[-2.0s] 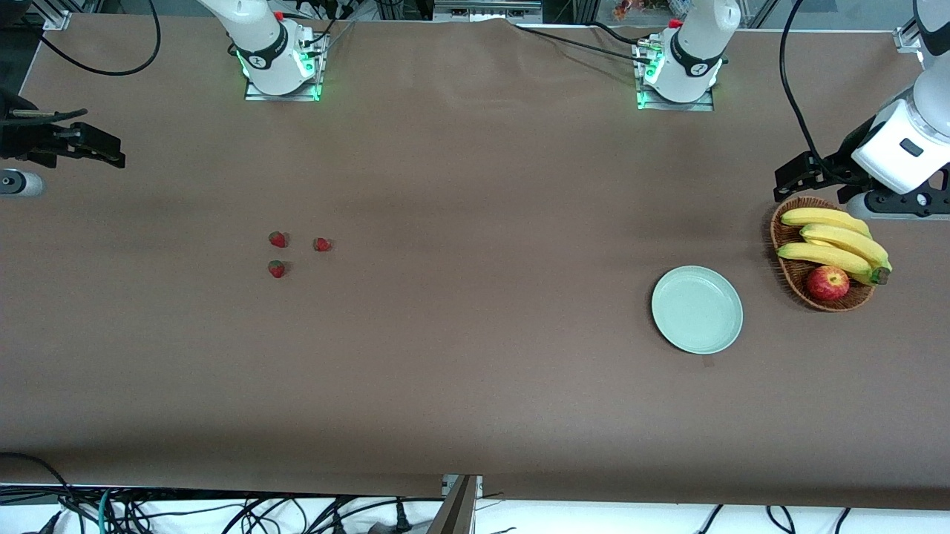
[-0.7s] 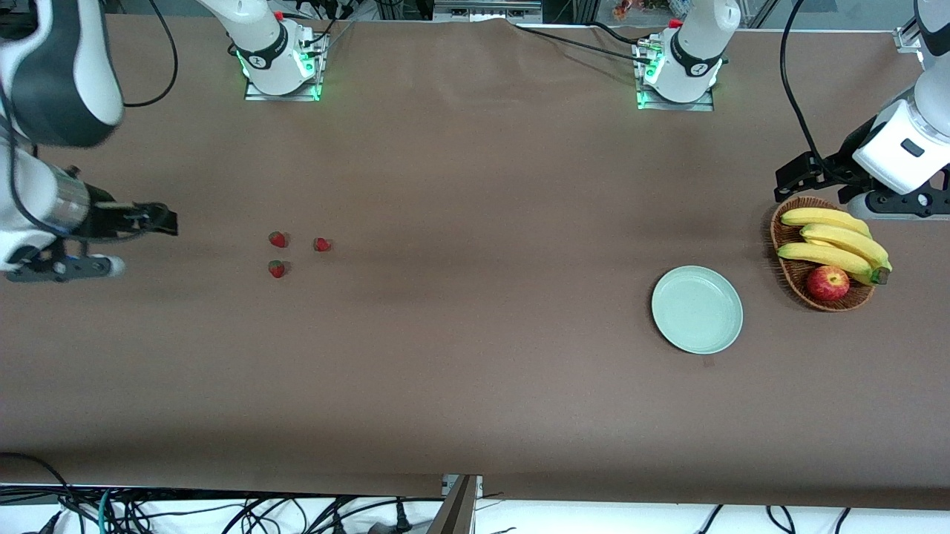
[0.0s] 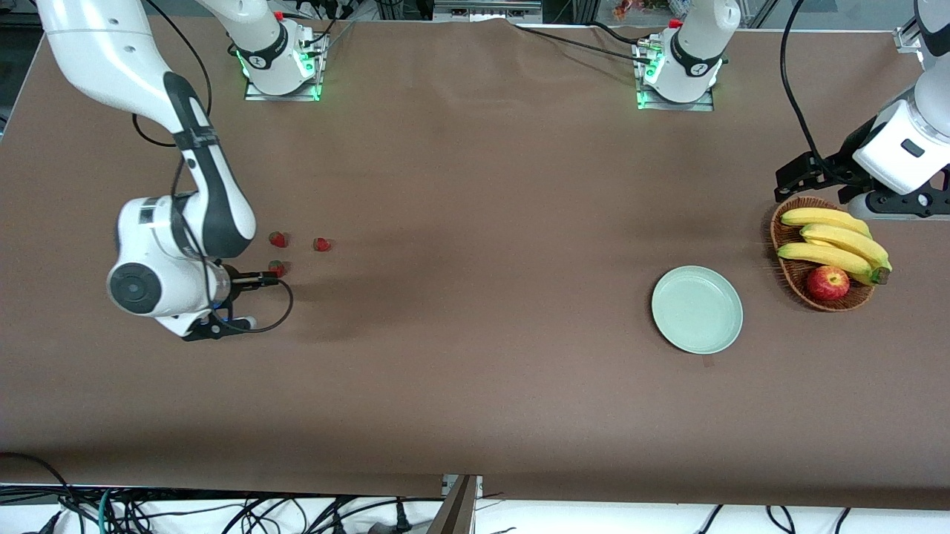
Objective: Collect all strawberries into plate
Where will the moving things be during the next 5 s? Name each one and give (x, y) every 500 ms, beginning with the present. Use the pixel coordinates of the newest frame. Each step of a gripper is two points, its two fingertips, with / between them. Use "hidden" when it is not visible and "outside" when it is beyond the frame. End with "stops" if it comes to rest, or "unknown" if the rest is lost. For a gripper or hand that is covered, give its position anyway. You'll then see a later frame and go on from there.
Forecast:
red strawberry: (276, 268) (276, 268) hidden hidden hidden hidden (543, 258) (549, 274) (552, 271) (552, 271) hidden
robot's left gripper: (778, 197)/(836, 197) (778, 197)/(836, 197) (778, 197)/(836, 197) (778, 197)/(836, 197) (778, 197)/(836, 197) (778, 197)/(836, 198) (779, 197)/(838, 198) (755, 197)/(811, 200) (662, 237)/(711, 243) (575, 258)/(618, 261) (549, 268)/(587, 271)
robot's right gripper: (227, 285)/(268, 280) (247, 278)/(285, 273) (261, 272)/(288, 267) (277, 267)/(290, 264) (361, 259)/(375, 256) (500, 250)/(514, 252) (536, 257)/(551, 260) (478, 270)/(518, 276) (350, 279)/(394, 280) (253, 265)/(294, 260) (252, 249)/(290, 243)

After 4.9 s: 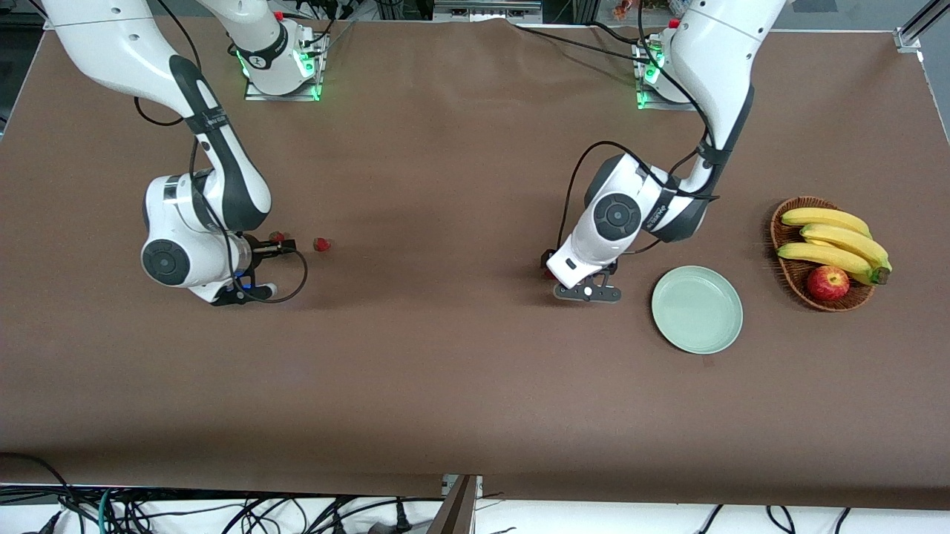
red strawberry: (278, 239) hidden hidden (273, 251) (347, 257) (438, 265) (507, 264) (542, 267) (551, 272) stops
robot's left gripper: (552, 269)/(590, 272) (541, 271)/(573, 274) (547, 273)/(561, 274) (599, 270)/(615, 271) (681, 282)/(696, 288) (698, 289)/(712, 297) (694, 289)/(707, 297) (688, 286)/(719, 305) (672, 266)/(710, 284) (597, 262)/(638, 270) (539, 267)/(577, 270)
robot's right gripper: (250, 252)/(288, 246) (258, 238)/(294, 232) (268, 236)/(284, 234) (267, 244)/(280, 242) (317, 252)/(330, 251) (429, 260)/(442, 263) (519, 255)/(531, 258) (540, 258)/(552, 262) (492, 277)/(529, 287) (392, 275)/(435, 275) (291, 262)/(333, 257)

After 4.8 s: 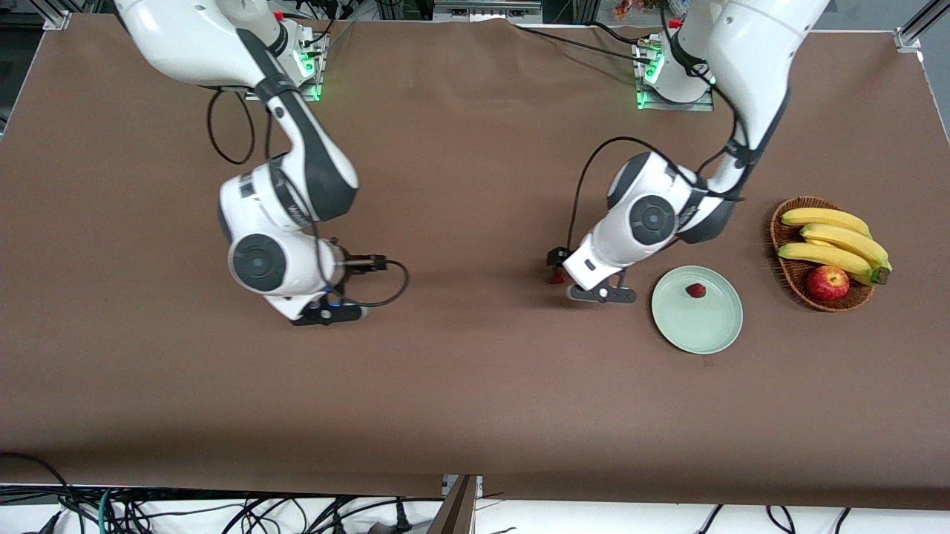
red strawberry: (557, 276) hidden hidden hidden hidden hidden hidden hidden (717, 322) hidden hidden
red strawberry: hidden (321, 245) (321, 245) (321, 245) (321, 245) (341, 254) (412, 267) (504, 278) (543, 271) hidden hidden
robot's left gripper: (555, 266)/(594, 269) (541, 272)/(578, 276) (544, 275)/(569, 278) (559, 274)/(573, 276) (635, 279)/(650, 282) (705, 298)/(719, 306) (712, 315)/(723, 326) (708, 313)/(726, 331) (711, 293)/(746, 322) (671, 274)/(711, 292) (622, 269)/(663, 272)
robot's right gripper: (330, 269)/(373, 265) (283, 253)/(323, 249) (293, 245)/(330, 242) (299, 240)/(333, 237) (313, 239)/(324, 238) (328, 249)/(338, 248) (413, 257)/(424, 258) (505, 274)/(515, 276) (549, 265)/(558, 267) (527, 267)/(558, 278) (425, 277)/(469, 281)

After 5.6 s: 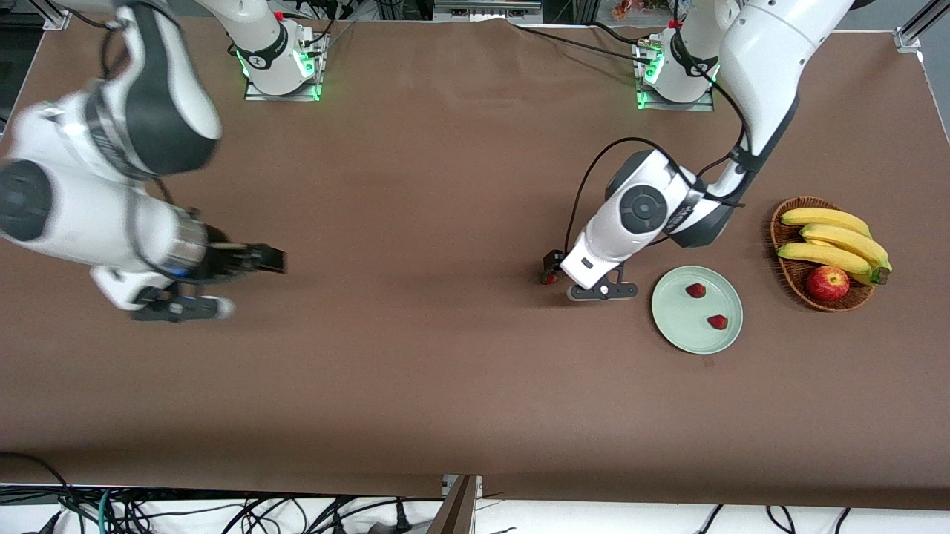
red strawberry: (551, 276) hidden hidden hidden hidden hidden hidden (684, 314) stops
robot's left gripper: (553, 270)/(593, 269) (535, 275)/(571, 277) (539, 276)/(561, 277) (544, 280)/(559, 281) (584, 281)/(600, 281) (672, 293)/(688, 300) (679, 309)/(692, 319) (678, 294)/(713, 318) (733, 259)/(784, 278) (789, 229)/(850, 240) (786, 203)/(845, 208)
robot's right gripper: (230, 270)/(280, 268) (98, 202)/(156, 202) (53, 151)/(117, 155) stops

